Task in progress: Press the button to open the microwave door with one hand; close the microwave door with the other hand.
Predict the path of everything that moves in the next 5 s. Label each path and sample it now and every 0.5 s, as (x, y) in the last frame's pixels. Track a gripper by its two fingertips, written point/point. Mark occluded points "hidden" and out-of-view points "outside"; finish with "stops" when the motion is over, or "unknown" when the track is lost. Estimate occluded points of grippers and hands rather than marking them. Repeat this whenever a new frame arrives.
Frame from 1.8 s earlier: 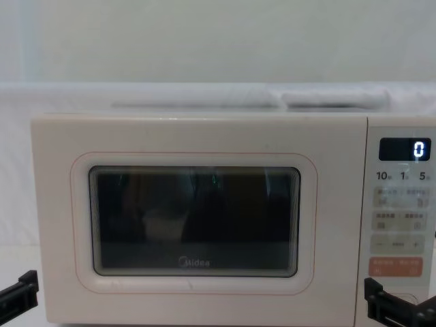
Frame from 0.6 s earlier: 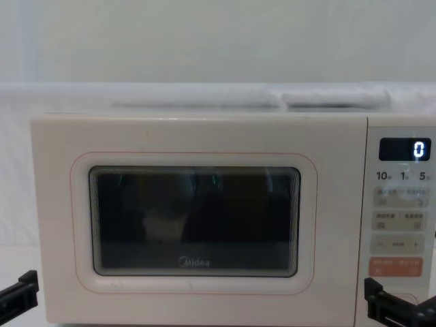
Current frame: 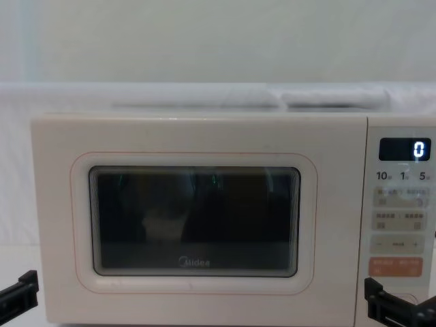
right gripper: (371, 288)/(435, 274) (382, 285)/(430, 275) (398, 284)/(421, 279) (407, 283)/(415, 281) (408, 285)/(416, 283) (406, 294)/(415, 292) (398, 310)/(406, 308) (392, 316)/(400, 313) (391, 314)/(400, 313) (393, 313)/(402, 311) (391, 310)/(399, 309)

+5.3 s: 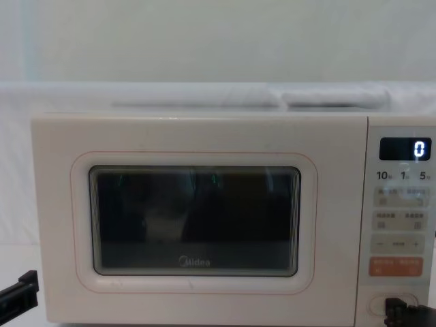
microwave door with dark window: (200, 220) (200, 220) (200, 221) (196, 226) (149, 242) (22, 247) (27, 248) stops
right gripper: (389, 308)/(397, 307) (389, 308)/(397, 307) (388, 305)/(396, 304) (383, 303)/(391, 302) (386, 304)/(395, 303) (404, 309)/(412, 307) (415, 302)/(424, 300) (413, 290)/(435, 283) (409, 307)/(435, 299) (405, 314)/(435, 306) (405, 313)/(435, 305)

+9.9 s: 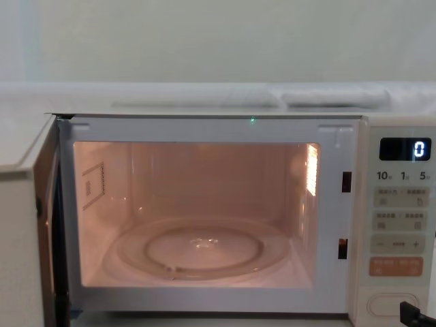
microwave door with dark window: (27, 248) (27, 248) (27, 248) (41, 248) (104, 246) (141, 242) (177, 238) (207, 234) (208, 230) (206, 225) (204, 222)
left gripper: outside outside outside outside (48, 171)/(40, 168) (93, 170)/(86, 167) (138, 169)/(131, 166) (177, 166)/(170, 163) (192, 155)/(185, 153) (208, 151)/(200, 148) (215, 147)/(207, 144)

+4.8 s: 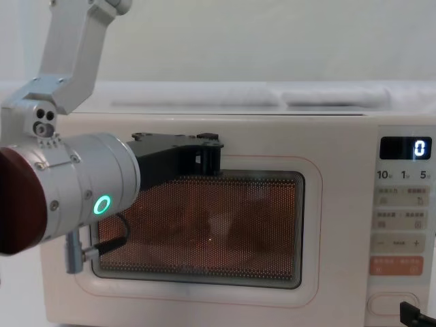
left gripper: (215, 146)/(207, 143) (215, 149)/(207, 146) (213, 150)/(206, 147) (211, 151)/(204, 149) (208, 149)/(200, 146) (206, 144)/(198, 142) (197, 150)/(182, 148) (162, 198)/(116, 190) (125, 253)/(57, 243) (105, 289)/(32, 281) (103, 294)/(30, 287)

